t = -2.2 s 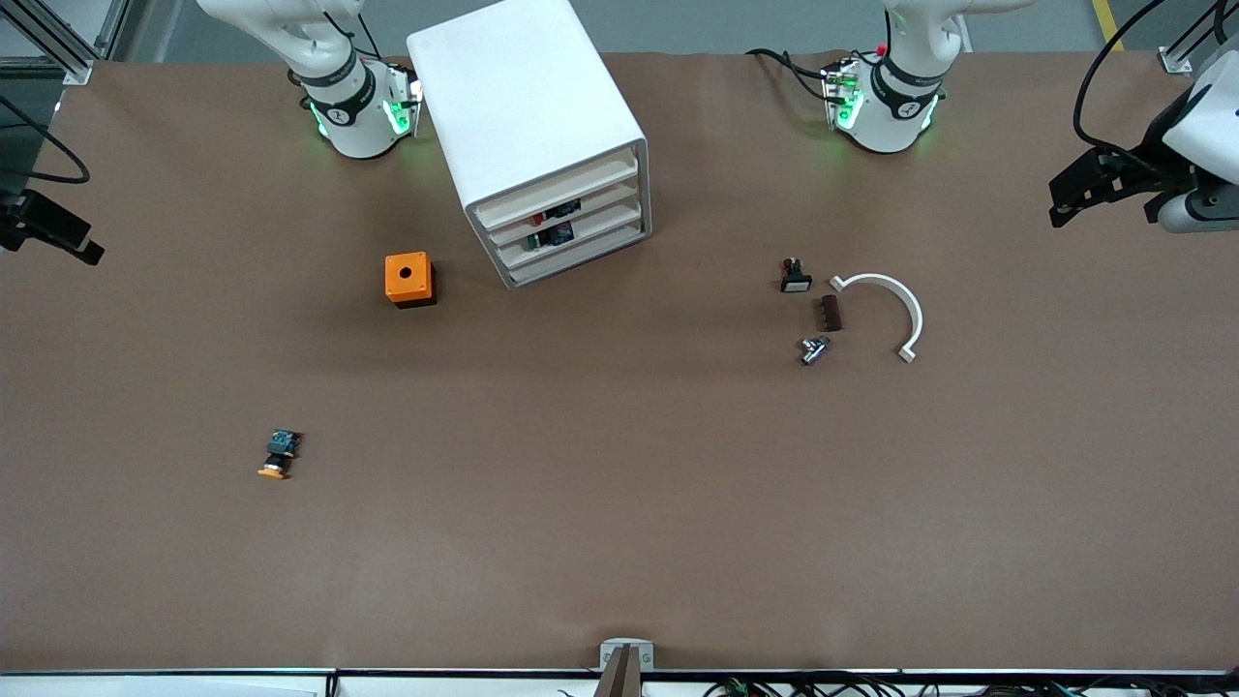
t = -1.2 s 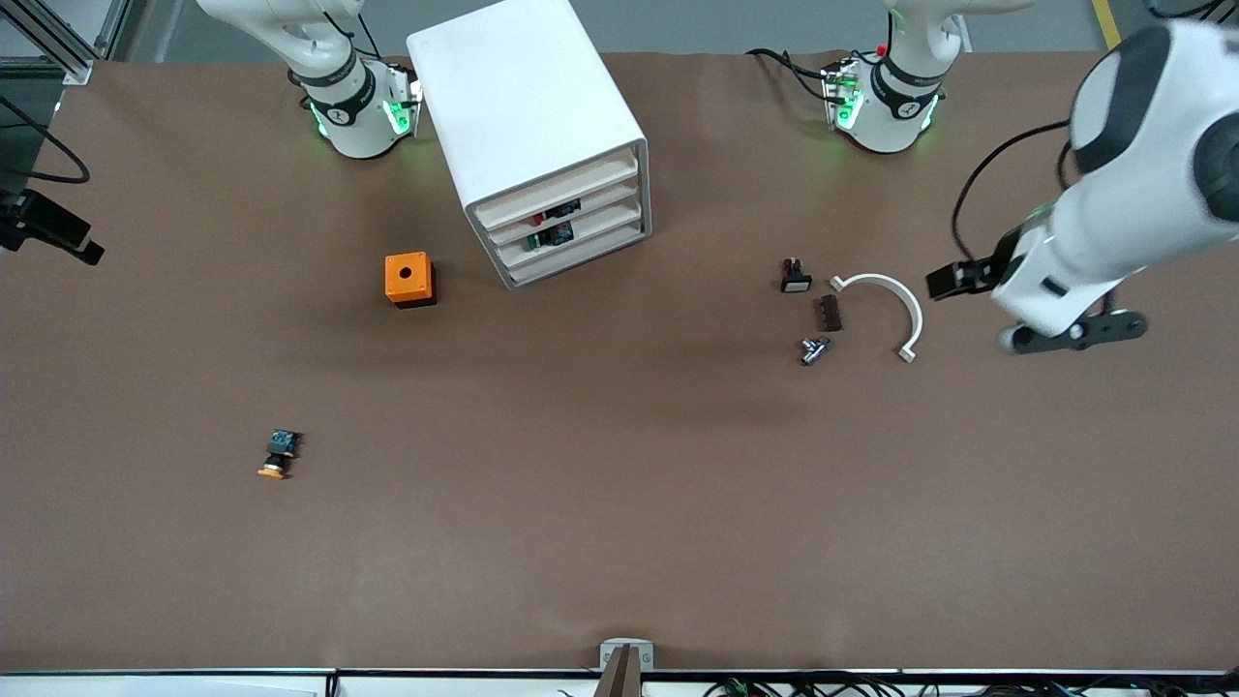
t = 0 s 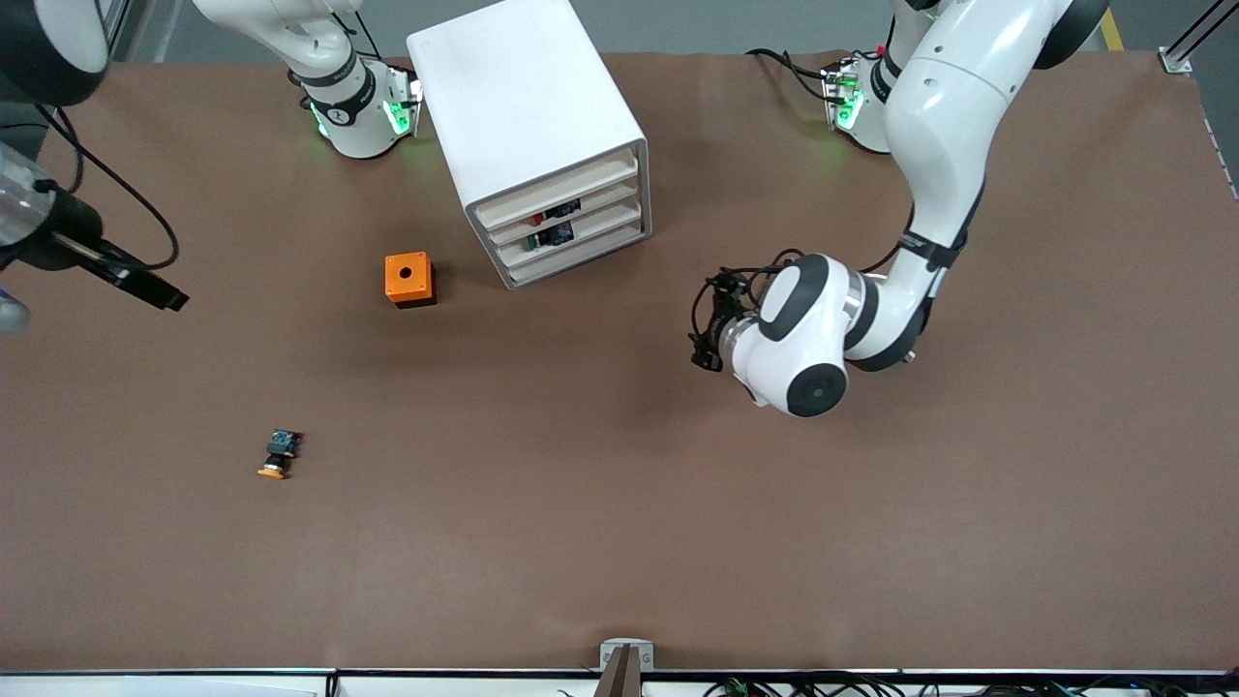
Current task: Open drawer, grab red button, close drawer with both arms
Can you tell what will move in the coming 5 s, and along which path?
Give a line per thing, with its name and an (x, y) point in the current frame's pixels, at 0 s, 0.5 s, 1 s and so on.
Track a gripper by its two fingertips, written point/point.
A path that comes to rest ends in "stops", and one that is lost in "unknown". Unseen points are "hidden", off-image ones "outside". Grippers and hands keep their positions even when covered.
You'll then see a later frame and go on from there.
red push button: (556, 211) (556, 211) (556, 211) (556, 211) (556, 211) (559, 216) (571, 245) (585, 277) (590, 291) stops
white drawer: (546, 172) (546, 172) (546, 172) (546, 172) (546, 172) (549, 179) (561, 206) (574, 237) (579, 250) stops
robot's left gripper: (693, 333)/(709, 282) (633, 291)/(633, 247) (613, 233)/(610, 198) (613, 211)/(609, 185) (609, 198)/(608, 190) (612, 204)/(611, 199) (643, 270)/(643, 264) (643, 295)/(641, 283) (675, 329)/(668, 291) (720, 359)/(718, 312) (756, 392)/(770, 337)
robot's right gripper: (123, 265)/(179, 301) (220, 267)/(260, 316) (303, 271)/(334, 325) (359, 278)/(385, 334) (399, 282)/(422, 339) (427, 289)/(447, 346) (478, 289)/(498, 343) (536, 277)/(560, 328) (571, 271)/(595, 318) (577, 271)/(600, 315) (595, 274)/(607, 294)

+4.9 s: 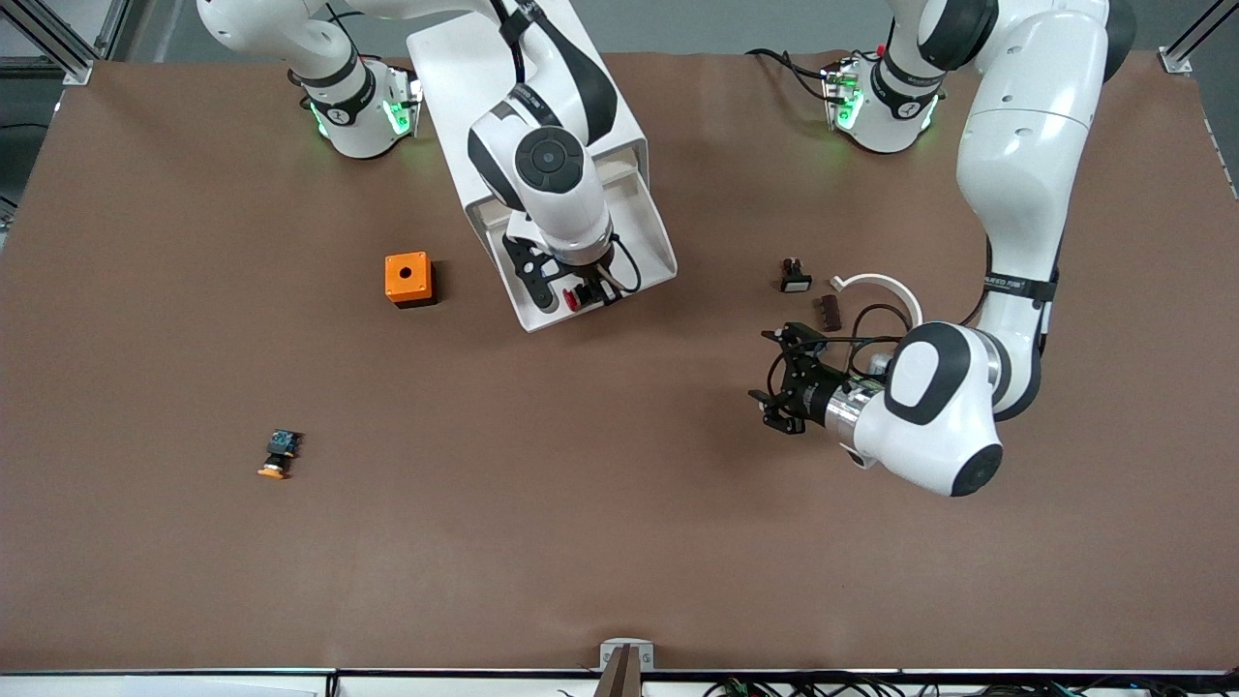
red push button: (589, 292) (552, 307) (505, 333) (434, 381) (363, 428) (315, 459) (321, 454) stops
white drawer: (579, 250) (579, 250) (579, 249) (578, 248) (577, 247) (572, 234) (556, 197) (546, 172) stops
robot's left gripper: (752, 389)/(764, 335) (769, 391)/(799, 341) (734, 396)/(778, 361) (658, 378)/(709, 357) (623, 337)/(672, 317) (592, 294)/(641, 274) (576, 253)/(623, 234) (569, 234)/(615, 217) (604, 294)/(650, 270) (708, 372)/(756, 337) (843, 363)/(898, 324)
robot's right gripper: (594, 274)/(606, 296) (587, 266)/(603, 284) (473, 324)/(496, 336) (354, 392)/(379, 396) (309, 445)/(332, 447) (303, 447)/(326, 449) (312, 439)/(334, 441) (294, 443)/(338, 446) (216, 448)/(271, 454) (153, 397)/(211, 404) (74, 316)/(144, 324)

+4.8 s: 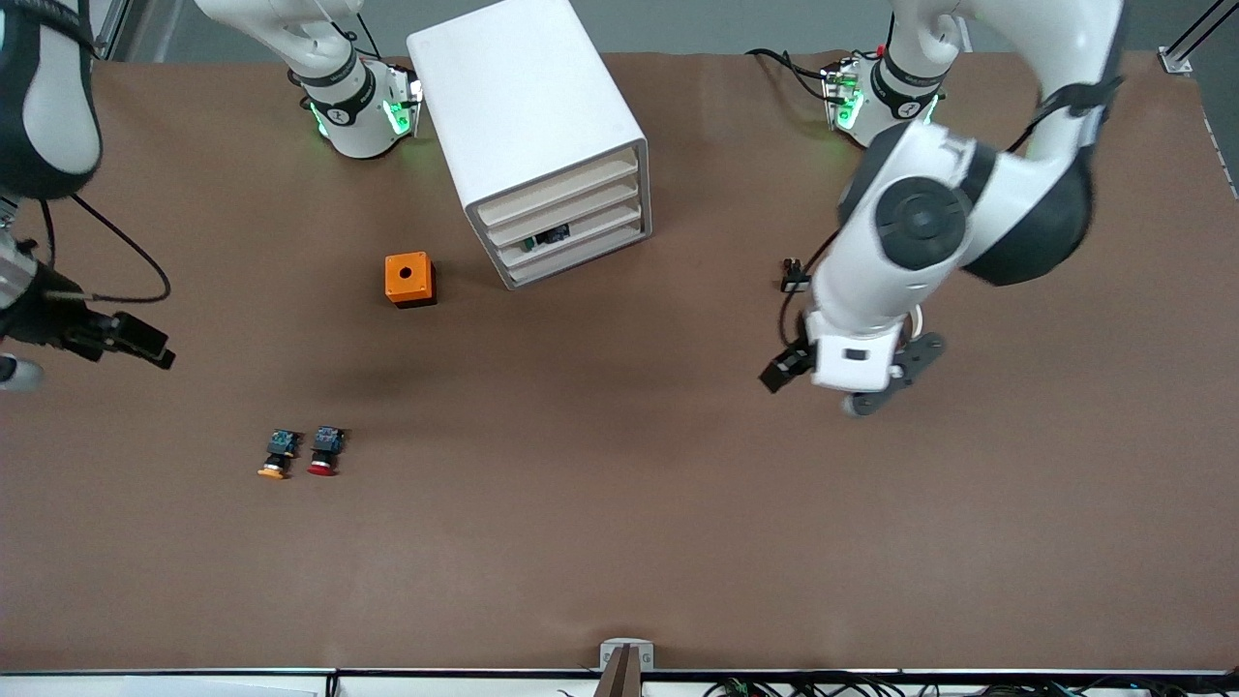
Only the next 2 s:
robot's left gripper: (776, 380)/(825, 340) (915, 336)/(978, 301) (1023, 279)/(1102, 256) (1066, 223)/(1153, 210) (1037, 190)/(1119, 181)
robot's right gripper: (103, 356)/(168, 363) (55, 292)/(127, 300) (29, 271)/(105, 280) (18, 267)/(96, 277) (18, 258)/(96, 267)

